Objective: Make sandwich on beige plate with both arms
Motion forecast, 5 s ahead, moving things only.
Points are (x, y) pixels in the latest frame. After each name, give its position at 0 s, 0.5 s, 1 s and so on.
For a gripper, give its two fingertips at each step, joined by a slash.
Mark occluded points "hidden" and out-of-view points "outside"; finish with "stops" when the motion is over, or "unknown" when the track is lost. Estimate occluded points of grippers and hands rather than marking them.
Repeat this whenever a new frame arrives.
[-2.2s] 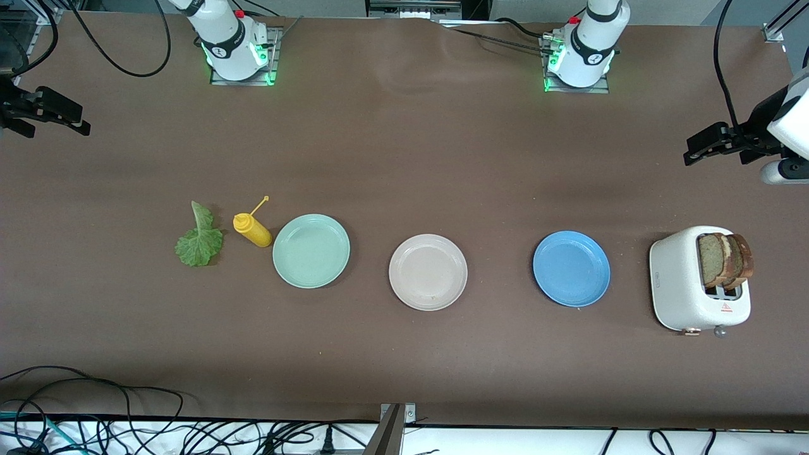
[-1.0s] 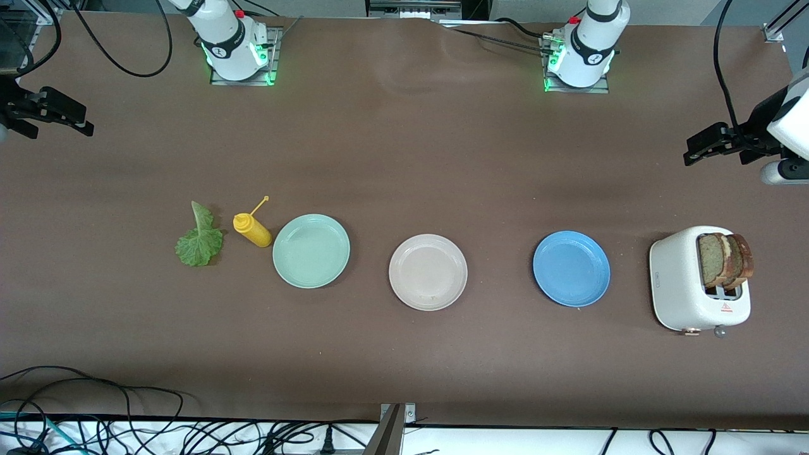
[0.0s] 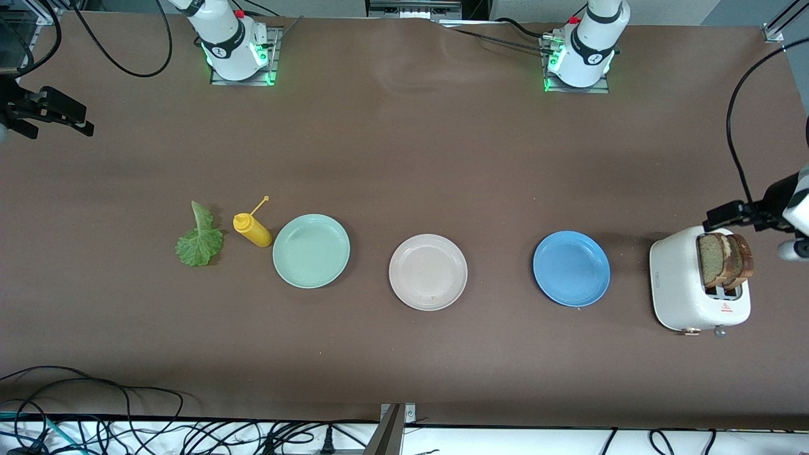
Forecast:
robot's left gripper: (706, 227)/(753, 226) (700, 254)/(744, 255) (695, 256)/(737, 260) (701, 259)/(743, 263) (704, 263)/(747, 266) (703, 265)/(746, 269) (698, 266)/(740, 269) (695, 266)/(736, 268) (689, 266)/(726, 269) (697, 265)/(724, 269) (713, 265)/(720, 267)

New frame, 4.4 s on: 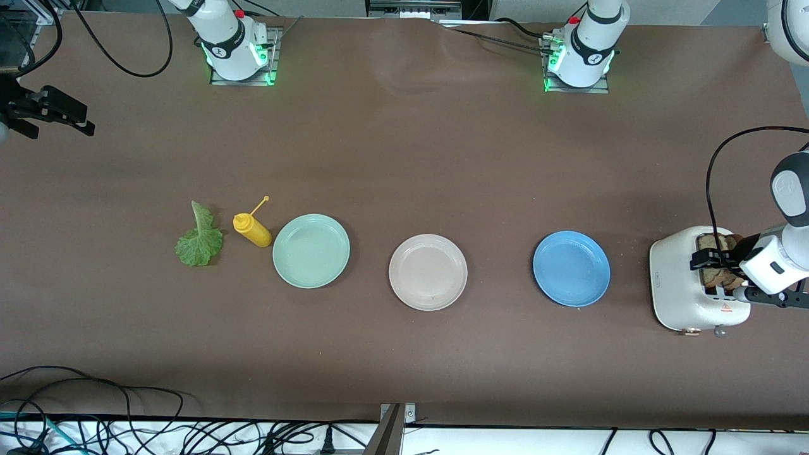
slice of bread: (709, 260) (710, 260) (711, 260) (724, 262) (723, 270) (675, 272) (598, 271) (532, 268) (487, 261) (442, 264) (428, 270)
robot's left gripper: (693, 265)/(723, 269) (711, 265)/(721, 267) (715, 266)/(721, 267) (739, 267)/(744, 268) (753, 273)/(758, 274) (694, 280)/(697, 279) (605, 280)/(607, 280) (545, 271)/(547, 271) (502, 263)/(503, 262) (452, 271)/(454, 270) (444, 276)/(445, 275)

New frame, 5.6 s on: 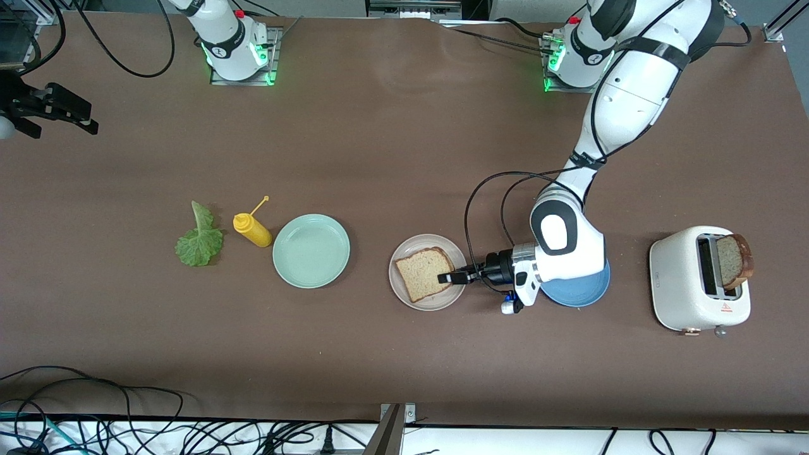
robot's left gripper: (438, 279)/(441, 277) (444, 284)/(457, 281) (467, 292)/(485, 291) (521, 289)/(545, 288) (596, 275)/(627, 275) (646, 251)/(685, 252) (675, 225)/(721, 228) (683, 193)/(733, 197) (700, 175)/(752, 176) (704, 163)/(756, 164) (703, 148)/(755, 149)
robot's right gripper: (41, 133)/(93, 130) (41, 133)/(94, 130) (44, 134)/(96, 131) (50, 142)/(101, 138) (60, 148)/(109, 144) (93, 188)/(137, 186) (135, 204)/(173, 202) (166, 217)/(200, 215) (177, 224)/(210, 222) (186, 226)/(206, 225) (194, 228)/(196, 228)

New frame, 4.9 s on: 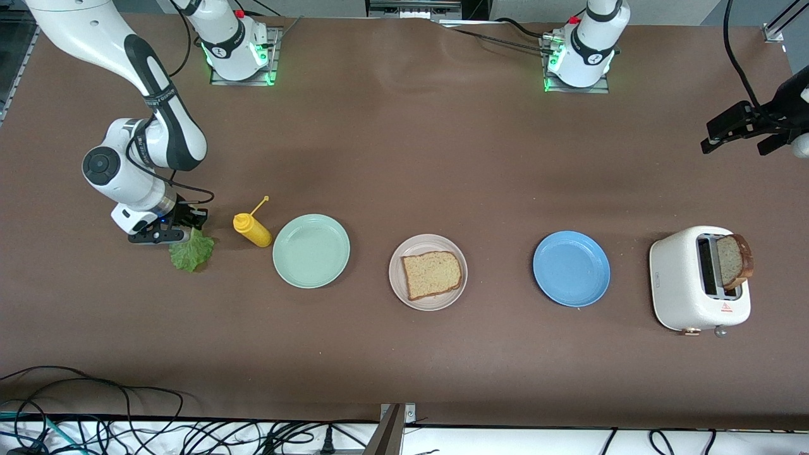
green lettuce leaf: (192, 245) (178, 246) (163, 246) (231, 231) (321, 241) (389, 249) (417, 251) (427, 250) stops
robot's left gripper: (705, 148)/(757, 150) (692, 147)/(744, 150) (689, 149)/(741, 152) (687, 153)/(740, 156) (693, 154)/(746, 156) (697, 157)/(751, 158) stops
robot's right gripper: (194, 227)/(196, 227) (180, 230)/(182, 230) (164, 223)/(166, 223) (242, 211)/(244, 211) (338, 227)/(340, 228) (416, 245)/(417, 246) (437, 250)/(438, 252) (442, 241)/(450, 248) (430, 245)/(448, 260) (380, 240)/(406, 254) (302, 228)/(339, 236)

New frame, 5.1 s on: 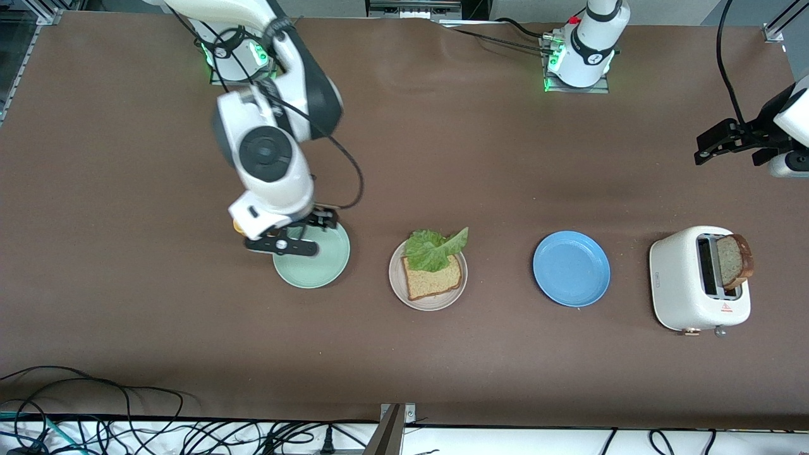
yellow mustard bottle: (253, 229) (253, 229) (253, 229) (253, 229) (253, 229) (253, 229) (253, 229) (253, 229) (254, 230) (255, 238) (279, 254)
robot's right gripper: (279, 222)/(320, 228) (184, 214)/(229, 205) (150, 222)/(182, 201) (162, 231)/(181, 202) (193, 238)/(199, 203) (226, 238)/(226, 204) (242, 244)/(244, 211) (253, 245)/(255, 213) (261, 236)/(262, 225) (261, 239)/(261, 234) (285, 255)/(285, 253)

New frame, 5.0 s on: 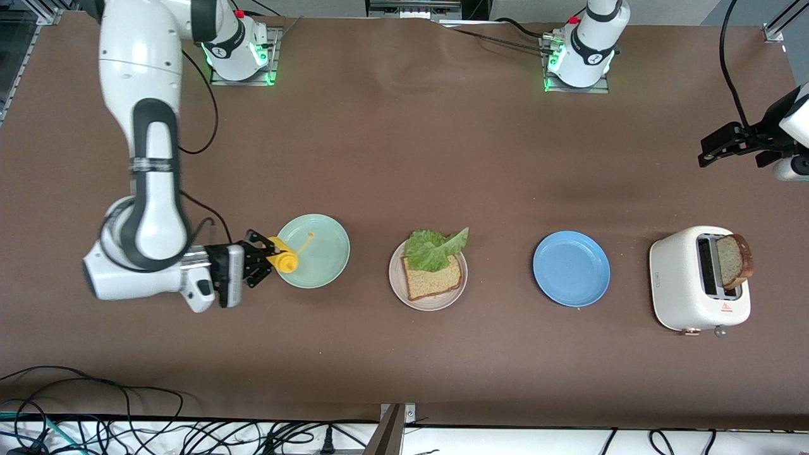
yellow mustard bottle: (281, 255) (329, 257) (345, 244) (360, 232) (362, 230) (347, 236) (304, 249) (270, 251) (248, 241) (238, 233) (241, 230)
robot's right gripper: (287, 256)/(287, 254) (321, 255)/(322, 253) (339, 247)/(339, 246) (349, 242)/(349, 240) (360, 234)/(361, 233) (348, 242)/(349, 241) (308, 250)/(309, 248) (273, 252)/(274, 250) (252, 237)/(252, 235) (249, 231)/(248, 229) (250, 230)/(250, 228)

